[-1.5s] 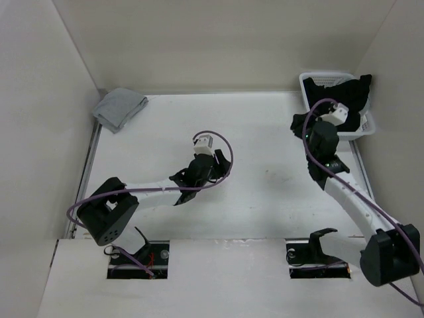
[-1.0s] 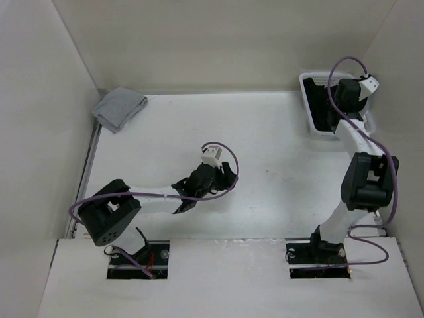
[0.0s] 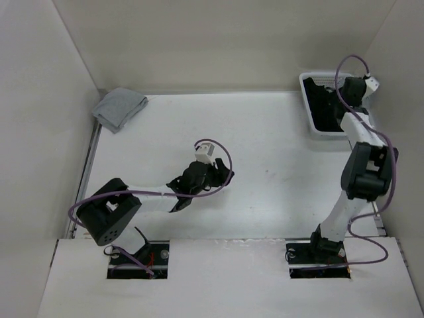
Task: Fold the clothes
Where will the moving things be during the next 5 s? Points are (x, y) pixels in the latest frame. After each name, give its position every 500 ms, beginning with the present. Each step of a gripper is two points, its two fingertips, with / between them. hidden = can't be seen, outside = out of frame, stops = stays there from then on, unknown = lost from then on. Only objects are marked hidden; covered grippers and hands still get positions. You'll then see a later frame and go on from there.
black tank top: (335, 105) (297, 119) (259, 133) (229, 144) (229, 143) (229, 141) (229, 140) (225, 142) (221, 150) (217, 172) (216, 176)
robot's left gripper: (223, 171)/(234, 172) (198, 159)/(207, 156) (166, 162)/(174, 156) (186, 178)/(195, 176) (178, 188)/(187, 185) (172, 190)/(180, 186) (185, 195)/(195, 191) (191, 188)/(201, 184) (186, 152)/(188, 152) (144, 87)/(147, 86) (165, 83)/(168, 82)
robot's right gripper: (337, 102)/(337, 102) (321, 50)/(321, 50) (233, 115)/(233, 115) (244, 92)/(248, 95) (216, 190)/(221, 189) (205, 196)/(211, 193) (221, 188)/(221, 188) (229, 178)/(229, 178) (243, 160)/(243, 160) (310, 85)/(310, 85) (265, 72)/(265, 72)

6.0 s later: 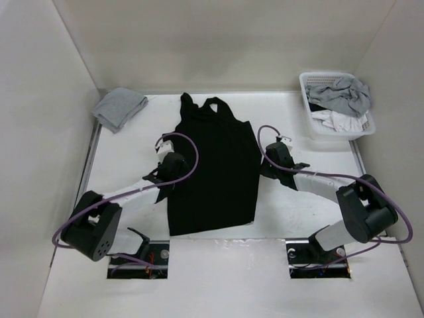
black tank top: (215, 169) (210, 166) (215, 172) (216, 174) (213, 176) (209, 184) (208, 187) (207, 182) (212, 179) (240, 183) (243, 180)
robot's left gripper: (179, 174)/(186, 171) (171, 166)/(177, 161) (173, 165)/(179, 161) (174, 165)/(180, 161) (192, 176)/(199, 174) (183, 169)/(189, 165) (178, 169)/(184, 164) (176, 168)/(182, 163) (170, 169)/(176, 164) (173, 164)/(178, 160) (176, 180)/(184, 176)
robot's right gripper: (260, 169)/(264, 170) (258, 170)/(258, 170) (244, 156)/(245, 156) (259, 163)/(260, 164) (258, 180)/(258, 180) (250, 166)/(250, 166) (270, 155)/(270, 155) (250, 125)/(250, 125) (257, 154)/(257, 154) (269, 140)/(269, 140) (274, 117)/(274, 117)

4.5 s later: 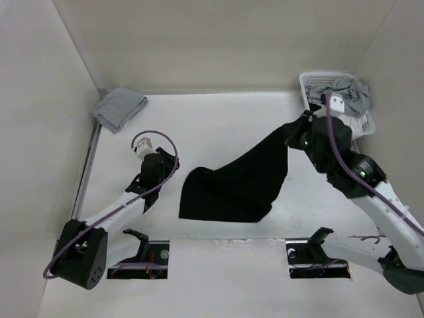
black tank top: (242, 183) (243, 180) (244, 178) (243, 167) (243, 151) (252, 173) (232, 150) (231, 150) (231, 150) (232, 151) (236, 157)
robot's left gripper: (171, 162)/(177, 157) (181, 197)/(189, 194) (182, 216)/(190, 214) (187, 205)/(189, 205) (142, 149)/(143, 148) (152, 164)/(154, 163) (157, 179)/(159, 178) (161, 181)/(162, 180) (162, 180)/(164, 179) (162, 172)/(164, 171) (160, 172)/(162, 171)
robot's right gripper: (283, 125)/(283, 125) (274, 112)/(274, 112) (275, 102)/(275, 102) (277, 103)/(277, 103) (313, 108)/(313, 108) (280, 93)/(280, 93) (250, 123)/(250, 123) (243, 181)/(249, 181) (241, 177)/(243, 177) (253, 168)/(253, 168) (249, 188)/(255, 188)

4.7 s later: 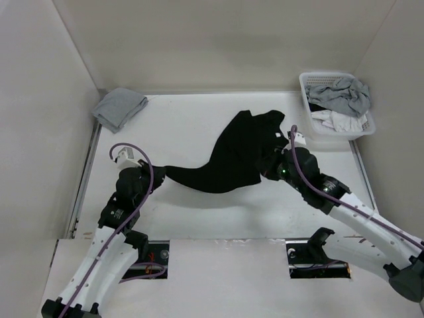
black tank top: (236, 153) (236, 160) (236, 162) (235, 160) (232, 153) (230, 143) (227, 133) (224, 138) (220, 151) (216, 163) (215, 158)
robot's left gripper: (163, 169)/(165, 167) (160, 172)/(162, 171) (161, 173)/(162, 171) (161, 172)/(163, 171) (131, 118)/(132, 117) (21, 100)/(21, 100) (135, 77)/(136, 75) (125, 38)/(126, 36) (124, 102)/(126, 101) (153, 185)/(154, 184) (154, 151)/(155, 150)
robot's right gripper: (254, 164)/(255, 164) (254, 195)/(259, 195) (254, 201)/(259, 202) (255, 197)/(255, 197) (301, 119)/(301, 119) (348, 60)/(348, 60) (289, 43)/(289, 43) (281, 26)/(281, 26) (287, 106)/(287, 106) (262, 211)/(262, 211) (267, 163)/(267, 163)

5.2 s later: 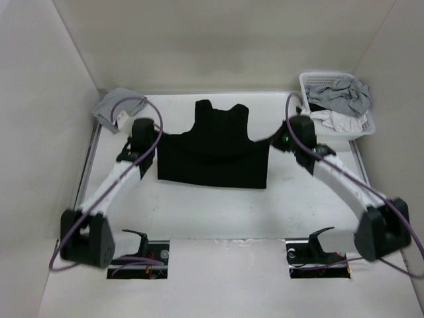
black tank top: (215, 151) (219, 128) (219, 127) (219, 127) (219, 127) (219, 127) (219, 127) (216, 136) (211, 165) (211, 187) (216, 178)
robot's left gripper: (156, 132)/(157, 131) (163, 111)/(168, 106) (163, 149)/(168, 142) (166, 149)/(168, 146) (165, 149)/(167, 145) (167, 148)/(169, 144) (167, 147)/(168, 146) (163, 152)/(163, 151) (123, 134)/(124, 133) (148, 142)/(149, 141) (164, 120)/(165, 119)
robot's right gripper: (268, 138)/(268, 138) (264, 95)/(267, 97) (257, 150)/(257, 150) (265, 155)/(269, 158) (265, 156)/(269, 160) (264, 155)/(268, 158) (264, 154)/(264, 154) (267, 154)/(267, 154) (286, 148)/(286, 148) (275, 141)/(275, 141) (264, 115)/(264, 115)

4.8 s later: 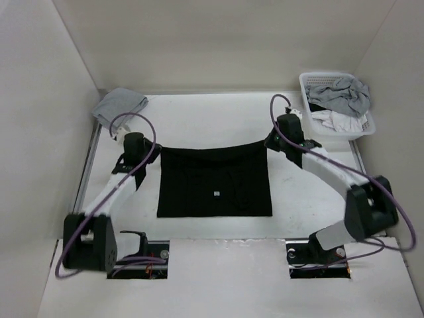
black tank top: (215, 181) (217, 174) (219, 167) (221, 162) (221, 162) (211, 163) (207, 164) (223, 166) (231, 167) (225, 166) (224, 166)
robot's left gripper: (158, 145)/(159, 144) (159, 124)/(160, 123) (157, 150)/(158, 149) (156, 173)/(159, 170) (220, 159)/(224, 157) (206, 173)/(209, 171) (202, 169)/(205, 167) (202, 166)/(205, 164) (198, 160)/(202, 158) (178, 158)/(181, 156) (194, 167)/(197, 165)
robot's right gripper: (265, 140)/(265, 140) (268, 121)/(268, 121) (274, 152)/(274, 152) (275, 172)/(277, 174) (275, 166)/(279, 169) (267, 169)/(274, 174) (254, 167)/(258, 171) (268, 167)/(268, 167) (258, 149)/(258, 149) (206, 152)/(209, 153) (218, 149)/(218, 149)

